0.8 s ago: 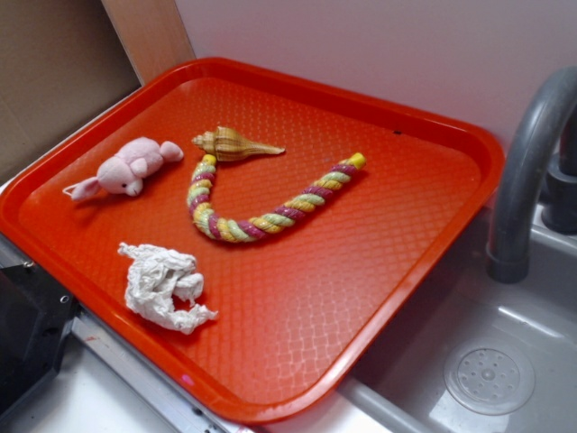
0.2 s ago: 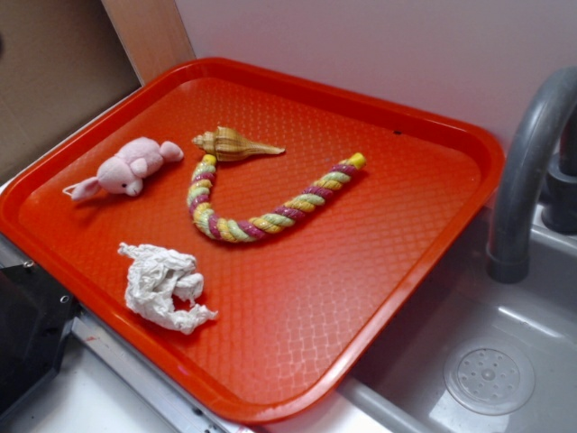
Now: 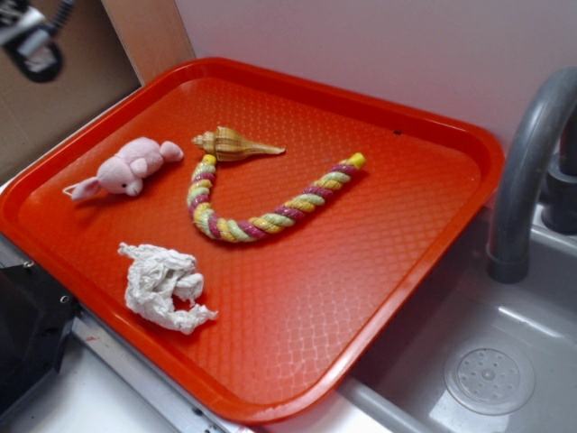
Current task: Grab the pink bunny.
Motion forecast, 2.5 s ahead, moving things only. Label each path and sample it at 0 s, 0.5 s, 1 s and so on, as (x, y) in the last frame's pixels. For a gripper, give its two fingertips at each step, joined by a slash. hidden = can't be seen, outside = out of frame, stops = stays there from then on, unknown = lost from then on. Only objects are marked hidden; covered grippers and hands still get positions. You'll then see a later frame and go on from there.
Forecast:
pink plush bunny: (131, 168) (131, 168) (131, 168) (129, 166) (119, 152) (100, 77)
robot's right gripper: (31, 27)/(64, 58) (62, 65)/(99, 101) (90, 120)/(125, 153) (125, 166)/(151, 201) (127, 171)/(146, 198) (99, 95)/(125, 120)

